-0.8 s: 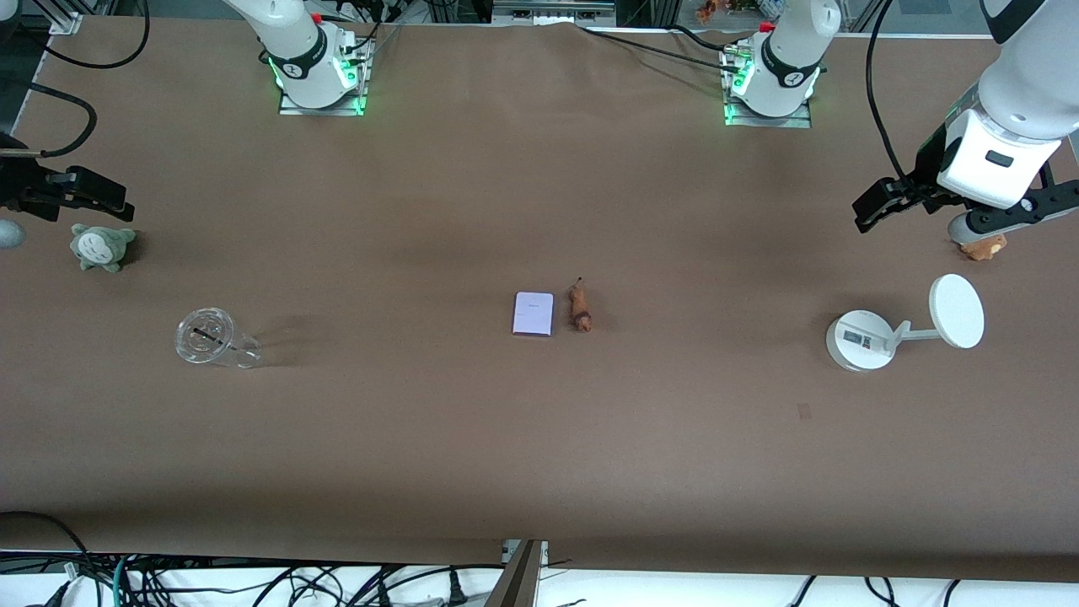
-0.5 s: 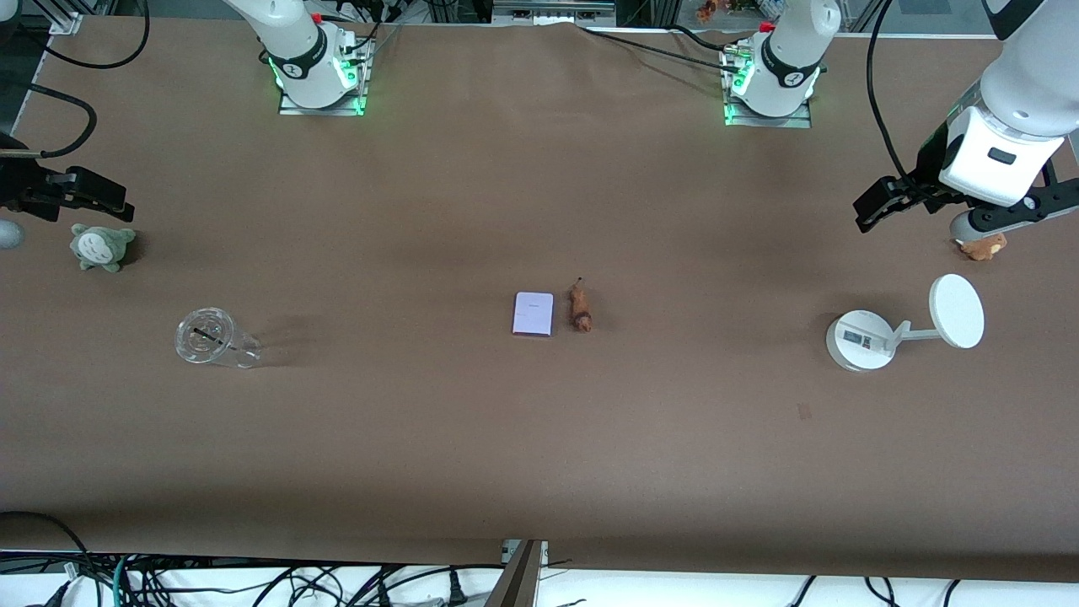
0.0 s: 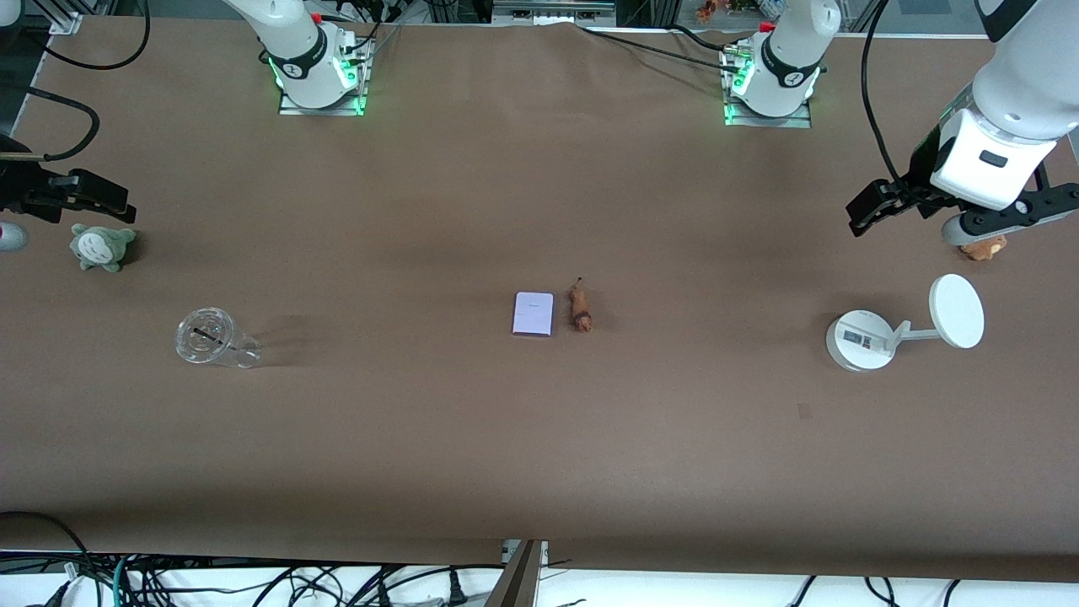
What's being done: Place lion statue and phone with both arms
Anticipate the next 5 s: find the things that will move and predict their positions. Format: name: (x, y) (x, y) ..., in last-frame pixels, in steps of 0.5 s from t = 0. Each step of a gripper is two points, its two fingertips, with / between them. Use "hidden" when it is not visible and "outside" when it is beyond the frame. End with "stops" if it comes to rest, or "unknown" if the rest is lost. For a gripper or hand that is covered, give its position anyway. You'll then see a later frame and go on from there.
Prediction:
robot's left gripper: (855, 229)/(917, 212) (839, 231)/(901, 216) (815, 231)/(876, 217) (747, 250)/(804, 244) (625, 272)/(675, 266) (556, 293)/(600, 288) (553, 308)/(596, 307) (566, 314)/(584, 313) (637, 321)/(655, 325) (755, 341)/(773, 348) (778, 331)/(795, 336)
robot's right gripper: (63, 217)/(131, 217) (65, 218)/(133, 218) (75, 226)/(142, 227) (158, 266)/(219, 260) (206, 296)/(264, 287) (269, 336)/(323, 331) (335, 349)/(386, 349) (384, 349)/(433, 353) (440, 339)/(485, 346) (502, 312)/(545, 320) (514, 305)/(556, 310)

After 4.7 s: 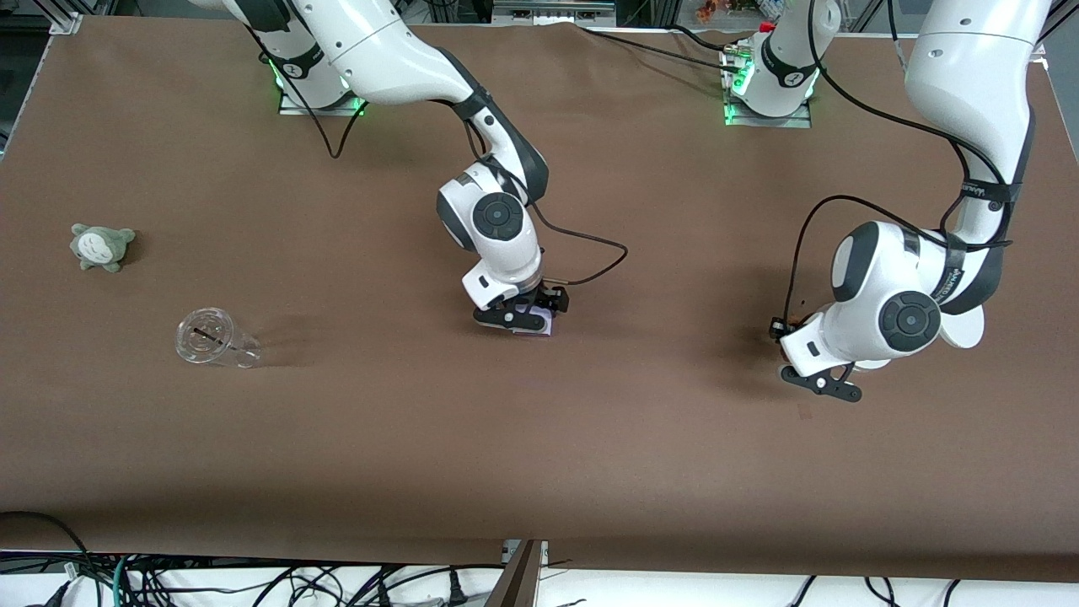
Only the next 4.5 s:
lavender folded phone: (533, 314) (532, 315) (531, 316) (496, 335) (381, 358) (321, 360) (309, 354) stops
robot's left gripper: (779, 337)/(796, 343) (775, 332)/(791, 337) (782, 333)/(798, 337) (773, 331)/(805, 340) (792, 319)/(841, 333) (835, 281)/(899, 298) (879, 217)/(953, 232) (883, 210)/(955, 222) stops
robot's right gripper: (510, 307)/(553, 313) (513, 306)/(555, 312) (515, 308)/(554, 314) (479, 332)/(518, 334) (341, 364)/(383, 367) (299, 352)/(338, 352) (288, 351)/(326, 353) (276, 356)/(322, 356) (204, 351)/(258, 348) (132, 300)/(195, 298)

